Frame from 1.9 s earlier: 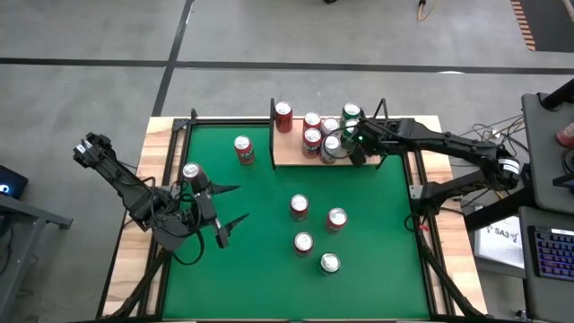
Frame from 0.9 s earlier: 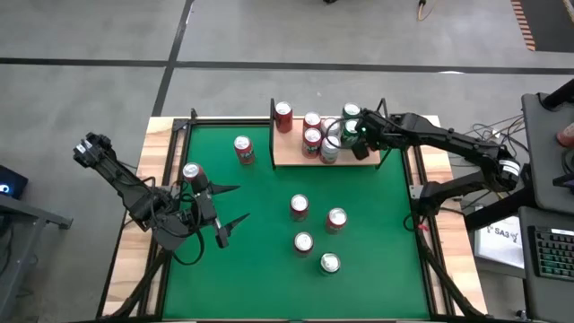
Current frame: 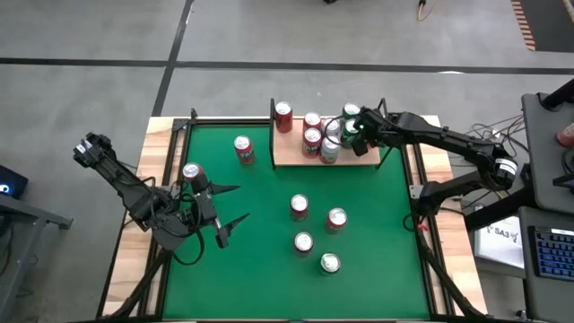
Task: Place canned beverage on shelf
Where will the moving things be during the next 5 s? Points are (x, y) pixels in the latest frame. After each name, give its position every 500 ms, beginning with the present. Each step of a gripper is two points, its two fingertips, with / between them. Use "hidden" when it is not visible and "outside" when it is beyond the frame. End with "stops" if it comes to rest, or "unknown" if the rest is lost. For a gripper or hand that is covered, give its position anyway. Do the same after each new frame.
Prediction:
robot's left gripper: (240, 187)/(249, 212) (240, 187)/(249, 212) (240, 187)/(249, 212) (240, 187)/(249, 212) (233, 173)/(244, 198) (228, 170)/(234, 190) (227, 177)/(227, 178) stops
robot's right gripper: (373, 135)/(373, 135) (370, 133)/(370, 133) (369, 131)/(369, 131) (370, 128)/(370, 128) (342, 122)/(342, 122) (319, 116)/(319, 116) (311, 118)/(311, 118) (311, 116)/(311, 116) (308, 122)/(308, 122) (308, 121)/(308, 121) (310, 116)/(310, 116)

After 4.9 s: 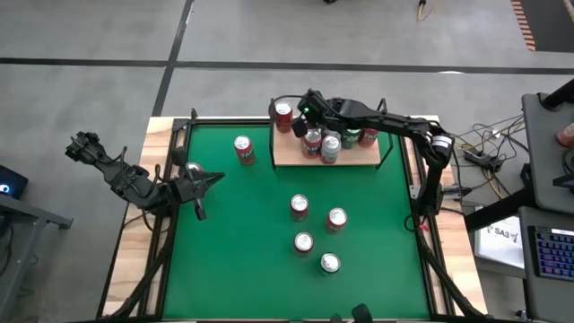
robot's left gripper: (224, 174)/(224, 174) (224, 174)/(225, 174) (225, 174)/(225, 174) (225, 174)/(225, 174) (225, 174)/(225, 174) (226, 176)/(226, 176) (234, 184)/(234, 184) (239, 188)/(239, 188) (239, 188)/(239, 188) (244, 193)/(244, 194) (247, 194)/(247, 194)
robot's right gripper: (310, 115)/(310, 115) (313, 118)/(313, 118) (312, 120)/(312, 120) (312, 122)/(312, 122) (314, 119)/(314, 119) (314, 122)/(314, 122) (338, 155)/(338, 155) (337, 153)/(337, 153) (333, 158)/(333, 158) (331, 189)/(331, 189) (331, 207)/(335, 202)

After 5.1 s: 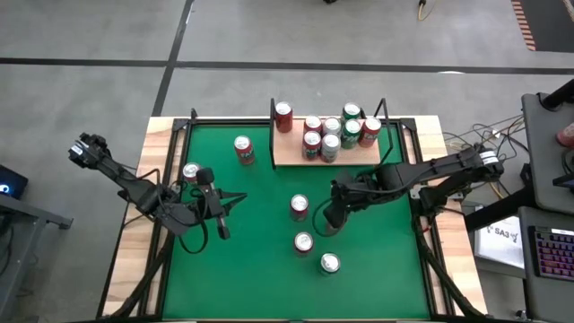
red soda can: (335, 221) (335, 221) (335, 221) (342, 212) (350, 202) (358, 191) (364, 167) (365, 159) (366, 155) (368, 151) (367, 150)
robot's right gripper: (333, 209)/(340, 202) (331, 215)/(349, 204) (330, 225)/(348, 213) (332, 225)/(345, 215) (340, 220)/(354, 211) (351, 196)/(365, 186) (357, 167)/(372, 158) (357, 160)/(371, 152) (359, 158)/(373, 150) (362, 154)/(376, 146) (362, 153)/(376, 145)

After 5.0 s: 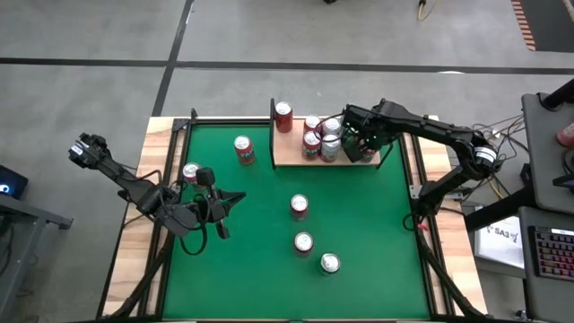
robot's left gripper: (246, 193)/(246, 193) (246, 193)/(246, 193) (246, 193)/(246, 194) (246, 193)/(246, 194) (246, 193)/(246, 194) (246, 193)/(246, 194) (246, 193)/(246, 194) (251, 201)/(251, 201) (260, 196)/(260, 196) (267, 181)/(267, 181) (266, 181)/(266, 181)
robot's right gripper: (362, 153)/(376, 145) (361, 152)/(375, 145) (362, 153)/(376, 145) (361, 153)/(376, 145) (361, 153)/(378, 143) (359, 144)/(376, 135) (353, 137)/(369, 128) (331, 152)/(345, 139) (321, 175)/(332, 159) (333, 184)/(344, 169) (338, 166)/(353, 153)

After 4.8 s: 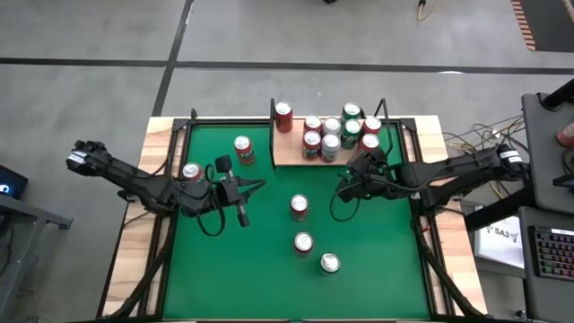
robot's right gripper: (337, 173)/(350, 159) (340, 163)/(351, 154) (345, 152)/(345, 152) (350, 149)/(350, 149) (355, 148)/(355, 148) (360, 148)/(360, 148) (361, 148)/(361, 148) (365, 148)/(365, 148) (357, 143)/(357, 143) (356, 141)/(356, 141) (349, 151)/(349, 151)

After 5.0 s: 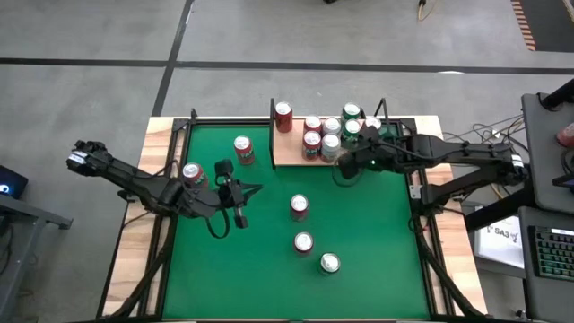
robot's left gripper: (262, 186)/(262, 186) (264, 202)/(264, 202) (264, 202)/(264, 202) (259, 202)/(259, 202) (254, 202)/(254, 202) (254, 203)/(254, 203) (254, 203)/(254, 203) (255, 203)/(255, 203) (258, 204)/(258, 204) (264, 208)/(264, 208) (265, 211)/(265, 211)
robot's right gripper: (349, 151)/(349, 151) (335, 160)/(335, 160) (319, 146)/(319, 146) (311, 141)/(311, 141) (312, 139)/(312, 139) (312, 138)/(312, 138) (311, 140)/(311, 140) (313, 137)/(313, 137) (308, 152)/(308, 152) (306, 202)/(306, 202) (322, 241)/(322, 241)

